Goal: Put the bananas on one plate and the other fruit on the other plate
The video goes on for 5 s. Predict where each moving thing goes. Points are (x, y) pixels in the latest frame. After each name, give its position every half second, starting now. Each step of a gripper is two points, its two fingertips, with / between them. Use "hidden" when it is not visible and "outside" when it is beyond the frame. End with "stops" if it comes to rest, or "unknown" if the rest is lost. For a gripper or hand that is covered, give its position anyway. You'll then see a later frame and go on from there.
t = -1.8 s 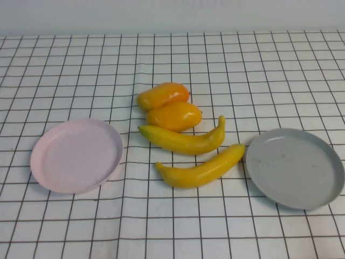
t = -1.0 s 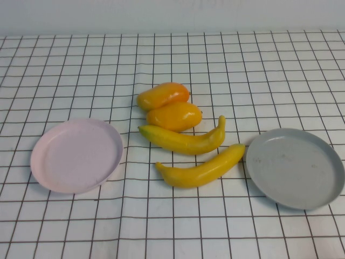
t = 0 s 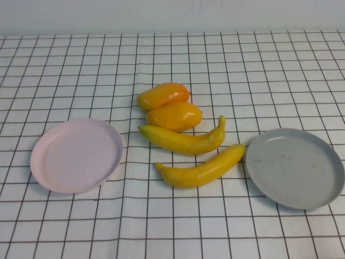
yellow-orange mango: (174, 117) (174, 117) (174, 117) (174, 117) (174, 117) (174, 116) (174, 115) (173, 114) (128, 109) (78, 127) (58, 147)
green-tipped banana: (185, 141) (185, 141) (185, 141) (185, 141) (185, 141) (185, 141) (184, 141) (183, 138) (176, 132) (172, 130) (172, 130)
robot's left gripper: outside outside outside (11, 171)/(13, 172) (110, 122)/(140, 146) (164, 94)/(182, 122) (168, 99)/(182, 125) (165, 107)/(176, 127) (130, 87)/(147, 108) (44, 149)/(72, 157) (38, 148)/(66, 154)

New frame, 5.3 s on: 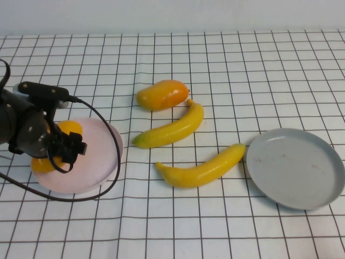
red-tinged mango: (162, 95) (162, 95) (162, 95) (154, 94) (139, 93) (125, 91) (114, 106) (106, 130) (97, 155) (96, 156) (94, 156)
robot's left gripper: (40, 147)/(71, 153) (50, 98)/(82, 115) (139, 72)/(155, 97) (158, 81)/(172, 103) (156, 90)/(169, 107) (132, 80)/(151, 93) (80, 130)/(105, 139) (82, 145)/(110, 151) (80, 107)/(113, 117) (49, 149)/(50, 149) outside

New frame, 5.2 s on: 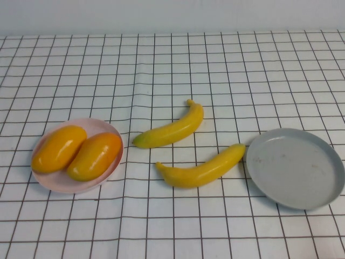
robot's right gripper: outside outside outside outside outside outside outside outside (342, 120)/(342, 120) (250, 150)/(251, 148) (205, 201)/(204, 168)

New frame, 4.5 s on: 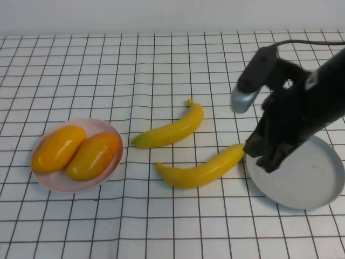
green-tipped banana: (172, 130) (172, 130) (172, 130) (172, 130) (172, 130) (172, 130) (172, 130) (172, 130) (171, 131) (169, 135) (169, 136)
yellow banana: (202, 171) (202, 171) (212, 157) (267, 139) (326, 149) (319, 161) (313, 170) stops
robot's right gripper: (250, 150)/(251, 148) (205, 201)/(204, 168) (189, 187)/(189, 169) (221, 111)/(234, 99) (300, 153)/(316, 146) (282, 152)/(302, 145) (200, 111)/(214, 97) (177, 139)/(181, 121) (171, 137)/(174, 121) (169, 143)/(171, 131) (168, 151)/(172, 131)

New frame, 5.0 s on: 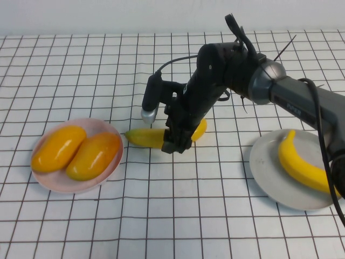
green-tipped banana: (169, 136) (171, 145) (174, 147) (221, 107) (259, 133) (292, 177) (299, 187) stops
robot's right gripper: (168, 151)/(172, 131) (170, 157)/(173, 136) (169, 163)/(172, 146) (190, 104)/(201, 94) (262, 174)/(278, 168) (266, 182)/(282, 177) (280, 178)/(301, 172) (310, 104)/(311, 104) outside outside outside

